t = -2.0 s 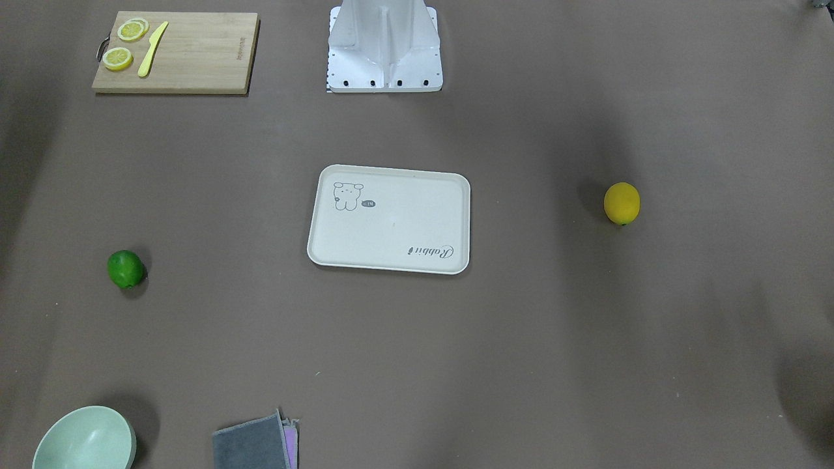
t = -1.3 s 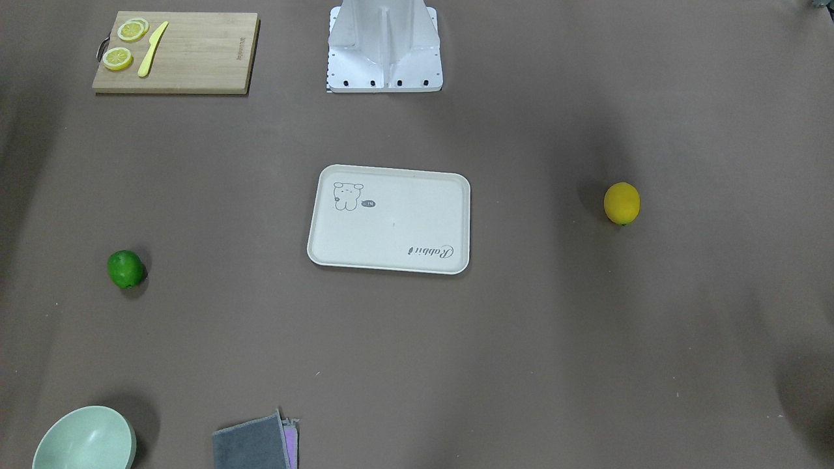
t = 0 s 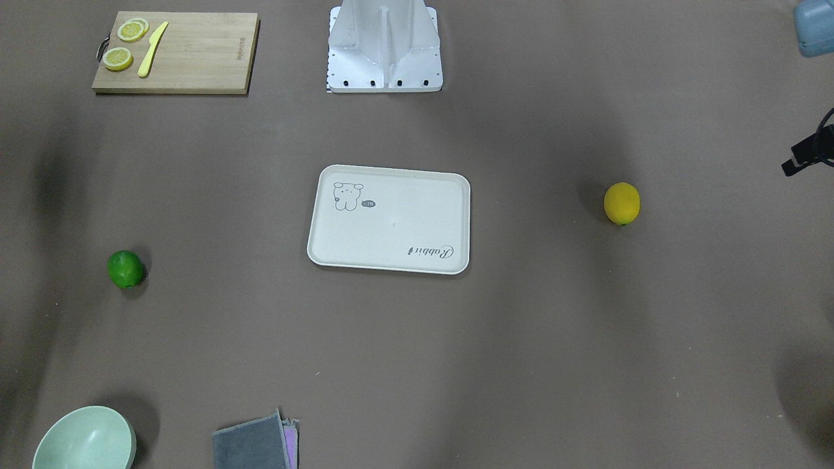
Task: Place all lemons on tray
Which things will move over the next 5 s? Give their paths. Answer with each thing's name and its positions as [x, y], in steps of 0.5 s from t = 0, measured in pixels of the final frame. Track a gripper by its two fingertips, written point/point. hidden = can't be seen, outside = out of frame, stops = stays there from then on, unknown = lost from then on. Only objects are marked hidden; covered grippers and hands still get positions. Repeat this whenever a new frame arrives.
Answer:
green lime: [126, 268] [126, 268] [126, 268] [126, 268] [126, 268] [127, 268] [128, 268] [137, 269] [167, 261] [239, 235] [310, 210]
yellow lemon: [622, 203] [622, 203] [622, 203] [622, 203] [622, 203] [622, 203] [622, 203] [625, 202] [637, 198] [666, 185] [695, 173]
robot's left gripper: outside/[785, 171] [753, 170]/[705, 178] [700, 175]/[655, 185] [678, 177]/[636, 187] [666, 180]/[625, 190] [653, 188]/[614, 198] [649, 194]/[612, 204] [643, 200]/[616, 207] [639, 196]/[613, 202] [662, 186]/[635, 193] [711, 174]/[680, 182]
robot's right gripper: outside [52, 248]/outside [79, 249]/[24, 256] [128, 258]/[75, 267] [147, 265]/[98, 277] [153, 258]/[107, 271] [144, 262]/[115, 270] [149, 263]/[122, 272] [206, 241]/[181, 254] [295, 203]/[275, 222] [346, 184]/[328, 204]

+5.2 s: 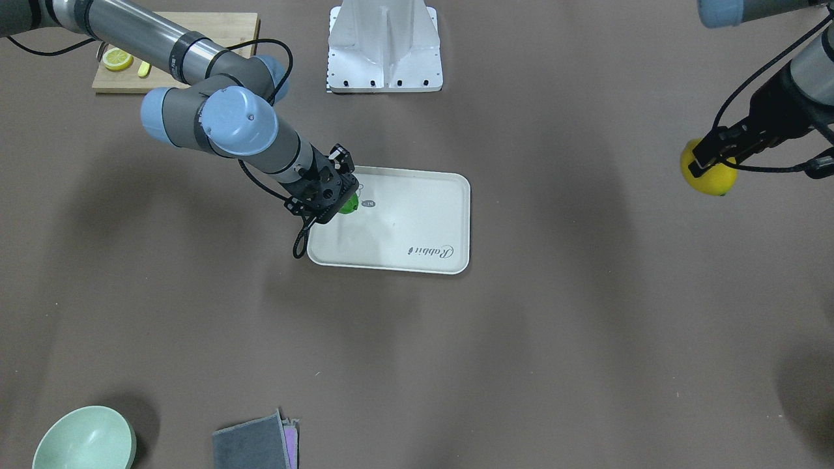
green lime: [344, 198] [345, 206] [345, 214] stops
yellow lemon: [709, 167] [682, 165] [656, 163] [589, 174] [508, 189] [439, 201] [432, 216] stops
robot's left gripper: [726, 164]/[692, 173] [730, 151]/[694, 161] [695, 154]/[658, 163] [591, 169]/[555, 177] [493, 190]/[459, 198] [450, 197]/[419, 204] [447, 216]/[418, 221] [454, 215]/[411, 220] [509, 227]/[463, 230] [634, 245]/[583, 244] [782, 222]/[731, 222]
robot's right gripper: [347, 186]/[330, 206] [338, 187]/[306, 223] [267, 203]/[231, 241] [170, 196]/[133, 234] [61, 210]/[12, 240] outside outside outside outside outside outside

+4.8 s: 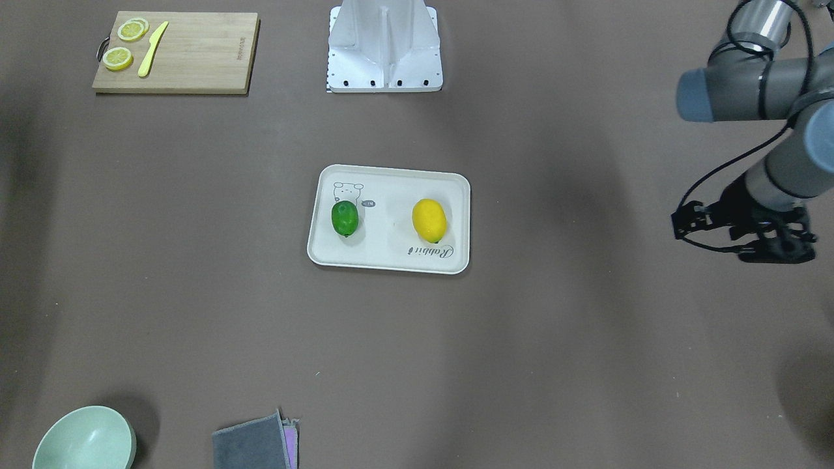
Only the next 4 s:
robot's left gripper: [729, 236]/[677, 235] outside/[812, 197] outside outside outside outside outside outside outside

